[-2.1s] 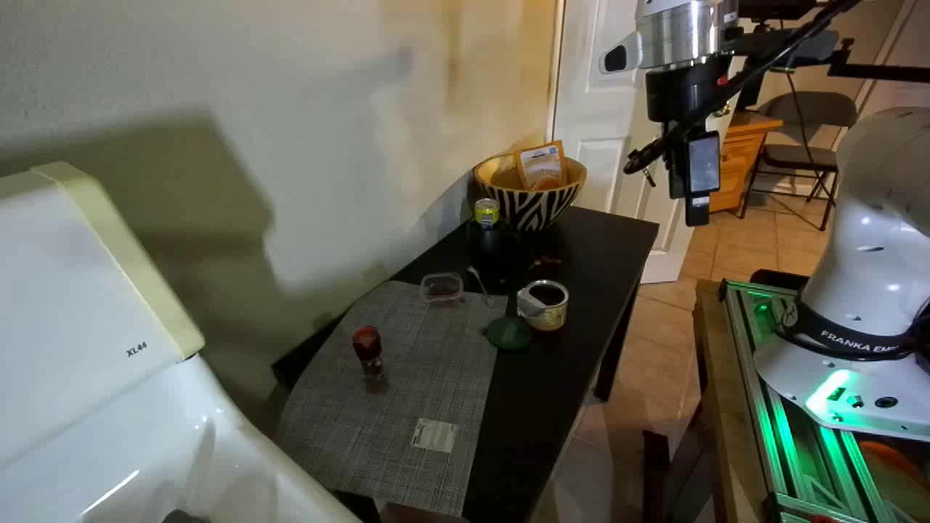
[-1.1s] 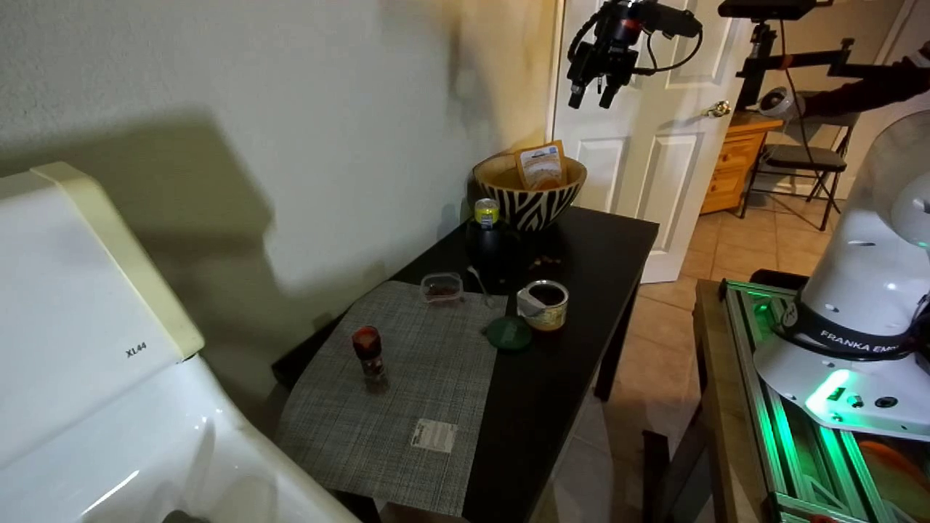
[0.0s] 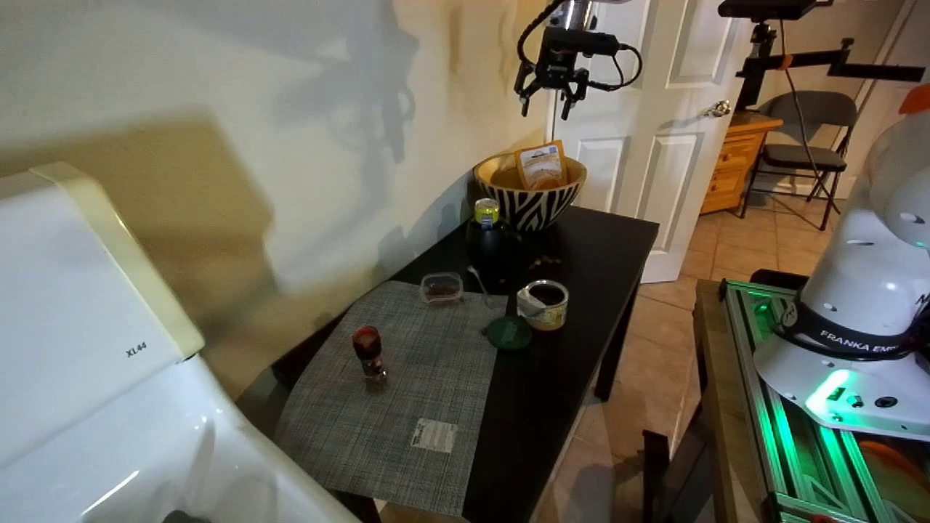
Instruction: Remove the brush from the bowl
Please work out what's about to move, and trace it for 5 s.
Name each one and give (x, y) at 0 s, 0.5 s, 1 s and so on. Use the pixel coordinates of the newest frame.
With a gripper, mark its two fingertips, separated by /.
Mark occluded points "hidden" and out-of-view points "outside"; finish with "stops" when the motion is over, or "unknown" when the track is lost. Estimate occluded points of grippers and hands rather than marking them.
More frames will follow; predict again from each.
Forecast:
gripper: (564, 118)/(527, 116) (565, 155)/(528, 154) (584, 156)/(549, 157) (573, 156)/(542, 152) (549, 172)/(525, 166) (543, 175)/(519, 168) (528, 189)/(508, 180) (516, 198)/(509, 189) (517, 190)/(516, 187) (522, 185)/(523, 184) (511, 187)/(516, 181)

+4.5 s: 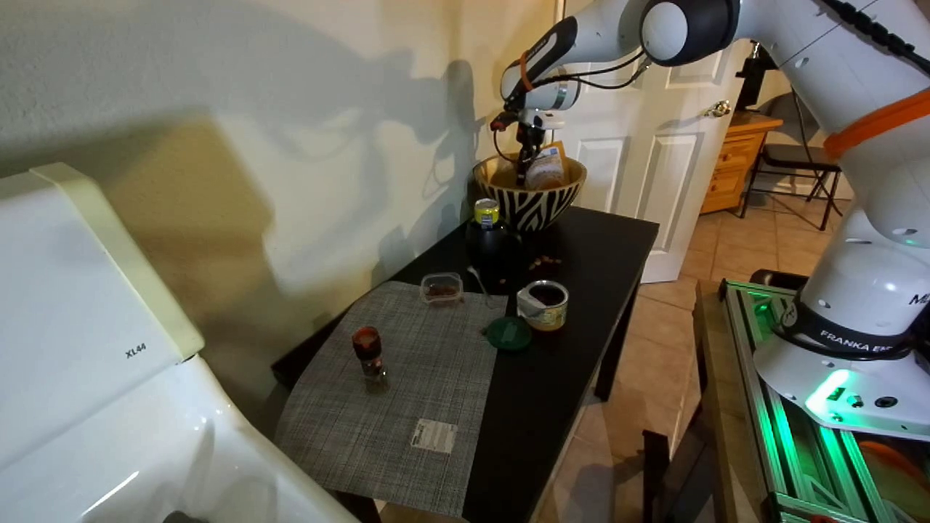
gripper: (522, 185)/(522, 184) (510, 187)/(515, 181) (507, 195)/(514, 185) (513, 196)/(516, 188) (515, 204)/(516, 195) (520, 204)/(519, 199) (524, 196)/(523, 194) (516, 169)/(516, 169) (522, 171)/(515, 167) (532, 188)/(511, 182) (537, 189)/(510, 187)

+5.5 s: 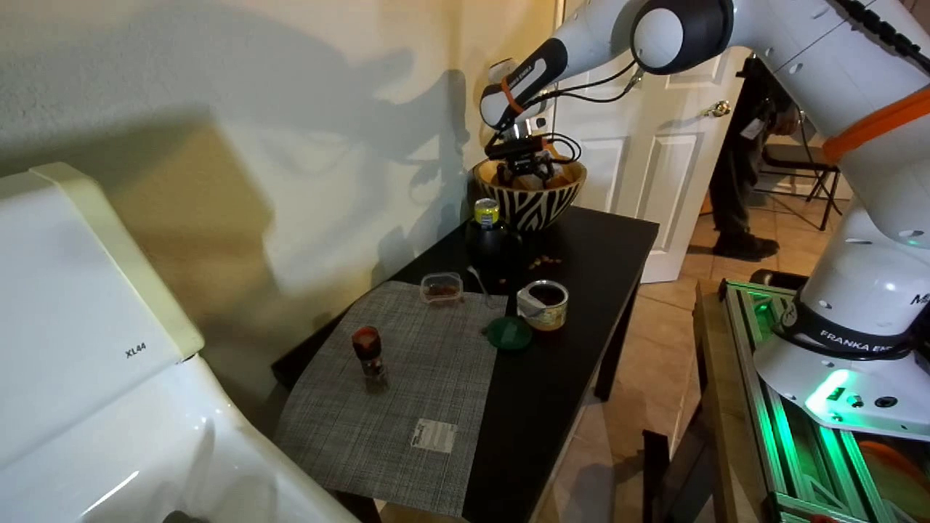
gripper: (547, 192)/(517, 197) (539, 200)/(518, 205) (529, 199)/(523, 200) (512, 194)/(511, 194) (510, 183)/(506, 183) (538, 182)/(518, 187) (535, 190)/(507, 198) (544, 190)/(519, 199) (548, 187)/(522, 197) (546, 191)/(522, 202) (544, 196)/(529, 204)

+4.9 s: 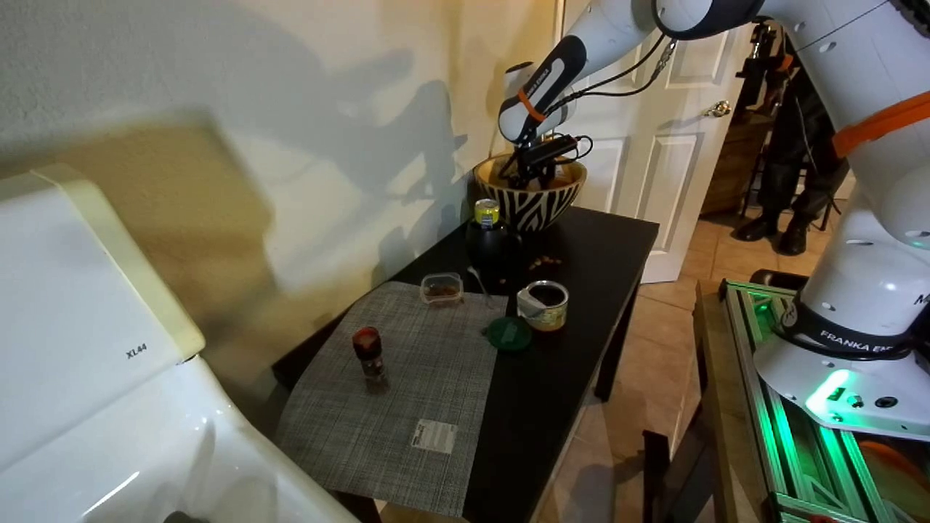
small white brush: hidden hidden hidden hidden (520, 176) (543, 158) (578, 169) (595, 187) (598, 206) (596, 223) (595, 233)
gripper: (545, 195)/(528, 203) (550, 195)/(527, 208) (547, 202)/(532, 210) (533, 201)/(523, 204) (529, 183)/(518, 184) (553, 162)/(541, 160) (589, 178)/(578, 174) (600, 190)/(590, 183) (614, 221)/(604, 214) (604, 241)/(597, 234) (604, 249)/(584, 232)

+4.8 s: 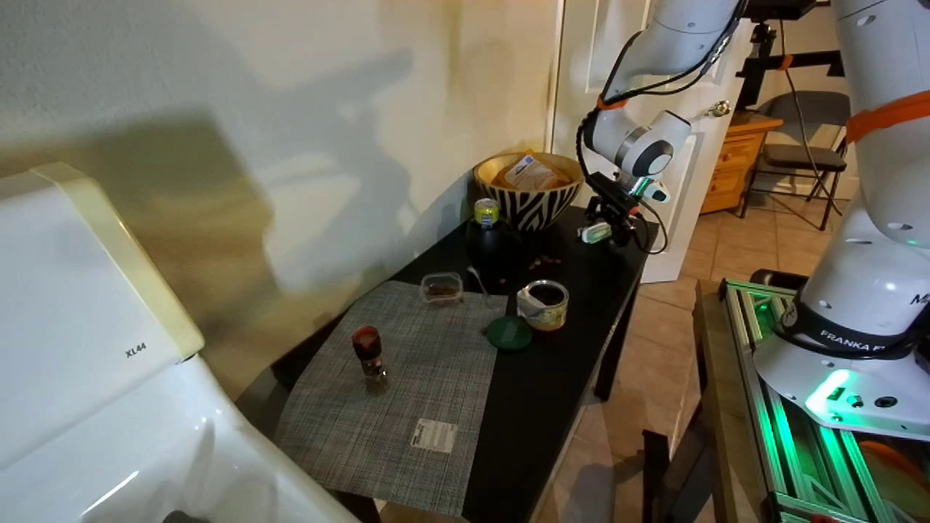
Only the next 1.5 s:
gripper: (601, 249)/(587, 236) (619, 248)/(592, 229) (636, 243)/(607, 227) (637, 246)/(611, 234)

